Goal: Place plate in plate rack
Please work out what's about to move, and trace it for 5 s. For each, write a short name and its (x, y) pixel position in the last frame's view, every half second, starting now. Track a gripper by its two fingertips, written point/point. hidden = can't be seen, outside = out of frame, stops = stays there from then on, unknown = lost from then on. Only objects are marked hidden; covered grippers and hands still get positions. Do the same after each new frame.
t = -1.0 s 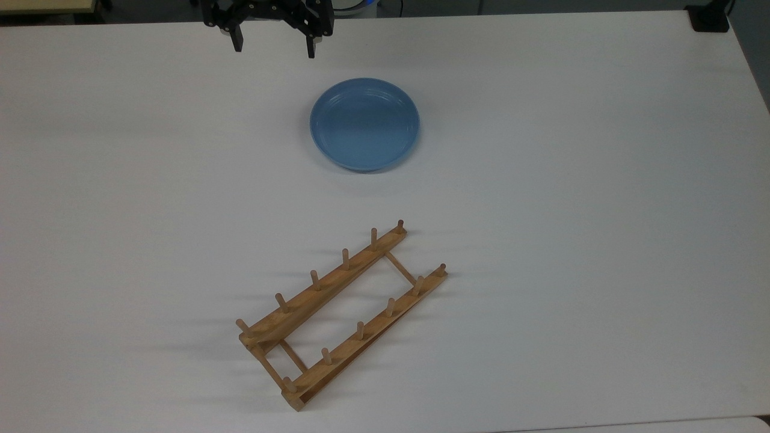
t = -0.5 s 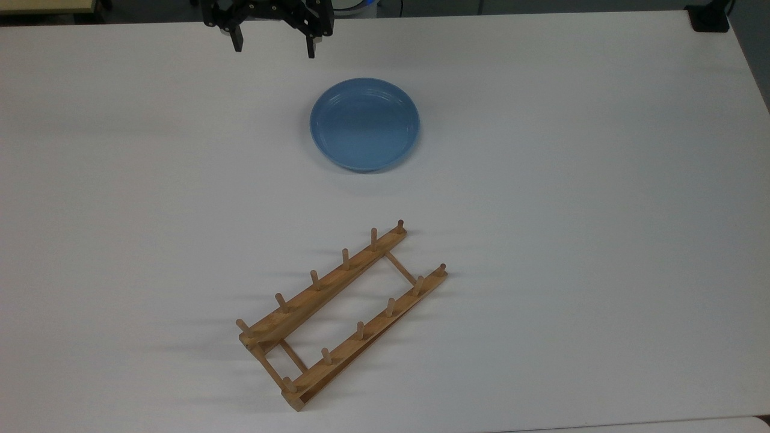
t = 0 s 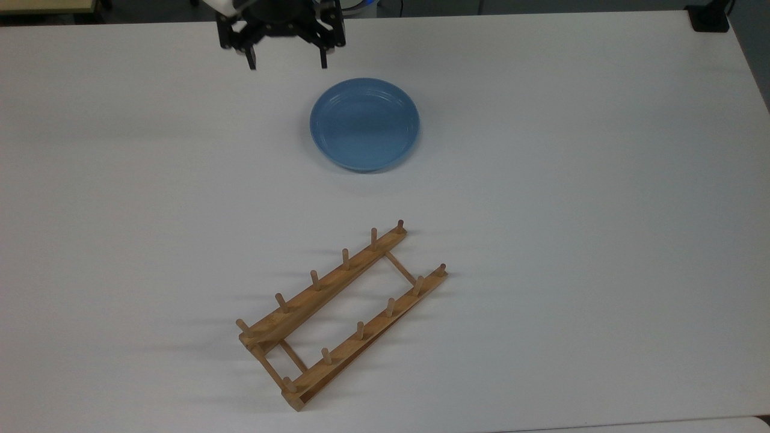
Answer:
blue plate: (365, 125) (365, 125) (365, 125) (368, 125) (380, 119) (404, 131) (371, 177) (328, 225) (329, 260) (335, 274) (337, 274)
gripper: (257, 66)/(322, 64) (297, 131)/(345, 110) (319, 151)/(332, 141) (327, 152)/(330, 150) (332, 136)/(334, 135) (346, 127)/(349, 126) (293, 144)/(298, 144) (254, 172)/(258, 174) (260, 206)/(263, 208) (280, 222)/(283, 224) (283, 229)/(294, 235)

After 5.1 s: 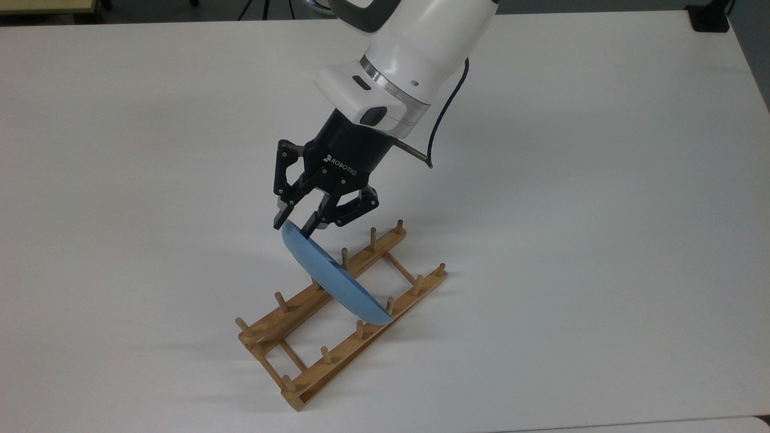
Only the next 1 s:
gripper: (279, 227)/(298, 236) (277, 202)/(342, 237) (298, 165)/(367, 193)

